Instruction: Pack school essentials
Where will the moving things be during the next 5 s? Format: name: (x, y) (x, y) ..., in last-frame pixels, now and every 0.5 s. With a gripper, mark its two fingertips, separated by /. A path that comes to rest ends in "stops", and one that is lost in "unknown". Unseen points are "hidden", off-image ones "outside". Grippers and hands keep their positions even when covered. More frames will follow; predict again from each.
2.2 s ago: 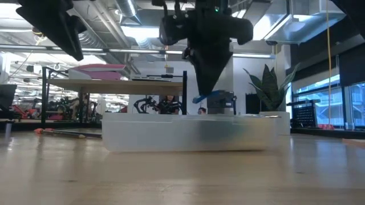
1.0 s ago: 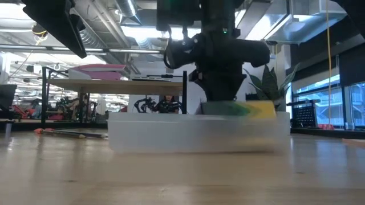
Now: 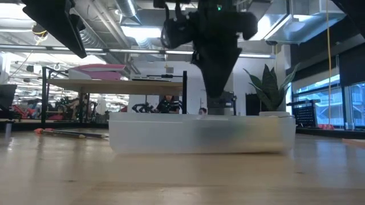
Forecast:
pencil with orange eraser cap: (59, 134) (59, 134) (59, 134) (59, 134) (59, 134) (59, 134) (59, 134) (59, 134) (59, 134) (53, 134) (36, 134)
robot's left gripper: (84, 57)/(80, 53) (80, 38)/(77, 30) (74, 41)/(76, 32) (61, 65)/(70, 61) (68, 84)/(65, 80) (53, 104)/(52, 104) (46, 111)/(42, 112) (49, 121)/(44, 123) (54, 123)/(50, 125) (52, 126)/(47, 128) (50, 129)/(44, 131)
robot's right gripper: (217, 97)/(212, 98) (222, 59)/(219, 63) (233, 11)/(232, 17) outside outside outside outside outside outside outside outside/(226, 0)

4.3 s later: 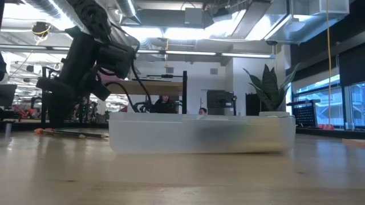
pencil with red eraser cap: (76, 133) (78, 133) (80, 132) (82, 132) (81, 132) (79, 130) (81, 110) (97, 75) (122, 48) (166, 58) (174, 91)
pencil with orange eraser cap: (59, 134) (42, 134) (24, 134) (13, 134) stops
robot's left gripper: (58, 124)/(53, 126) (47, 128)/(41, 130) (55, 131)/(49, 133) (55, 131)/(50, 133) (53, 133)/(51, 133) (50, 129)/(49, 129) (47, 112)/(46, 112) (63, 79)/(62, 78) (86, 57)/(86, 56) (132, 76)/(132, 75) (141, 114)/(140, 114)
robot's right gripper: outside outside outside/(226, 0) outside/(226, 0) outside/(226, 0) outside outside outside outside outside outside

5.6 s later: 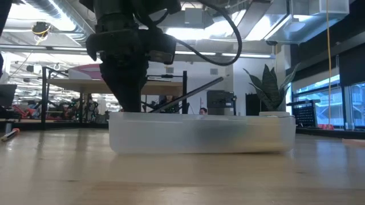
pencil with orange eraser cap: (11, 134) (11, 134) (11, 134) (11, 134) (11, 134) (11, 134) (16, 135) (22, 135) (40, 133) (53, 132) (54, 132)
robot's left gripper: (138, 123)/(137, 123) (137, 125)/(137, 125) (139, 125)/(138, 125) (132, 122)/(132, 121) (100, 72)/(100, 70) (18, 85)/(19, 85) outside (11, 137)/(13, 139) (29, 137)/(30, 138) (53, 129)/(53, 131) (31, 111)/(32, 113)

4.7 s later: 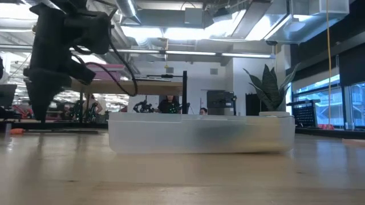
pencil with orange eraser cap: (54, 132) (54, 132) (54, 132) (54, 132) (54, 132) (52, 131) (46, 131) (45, 131) (49, 124) (77, 96) (115, 81)
robot's left gripper: (38, 119)/(39, 120) (25, 115)/(26, 117) (26, 115)/(27, 117) (24, 115)/(25, 117) (12, 124)/(13, 127) (17, 129)/(18, 132) (12, 131)/(12, 134) (11, 133)/(11, 133) (2, 129)/(2, 129) (41, 98)/(41, 98) (81, 49)/(81, 48)

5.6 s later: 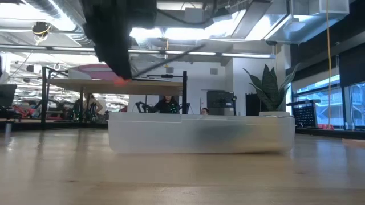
pencil with orange eraser cap: (160, 64) (172, 89) (172, 100) (171, 106) hidden hidden hidden hidden hidden hidden hidden
robot's left gripper: (128, 81)/(128, 80) (141, 108)/(141, 108) (138, 121)/(138, 121) (136, 125)/(136, 125) (136, 125)/(136, 124) (139, 114)/(140, 112) (147, 52)/(149, 46) (119, 18)/(119, 12) (111, 18)/(112, 12) (109, 21)/(110, 16) (106, 20)/(106, 14)

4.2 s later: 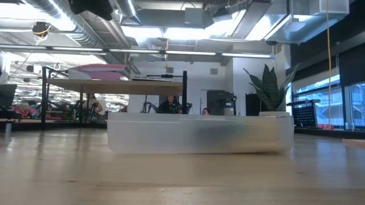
purple pen: hidden hidden hidden hidden hidden hidden hidden (342, 77) (275, 68) (216, 72) (203, 96)
robot's right gripper: outside outside outside outside outside outside outside outside (257, 67)/(258, 71) (190, 52)/(190, 55) (189, 91)/(188, 93)

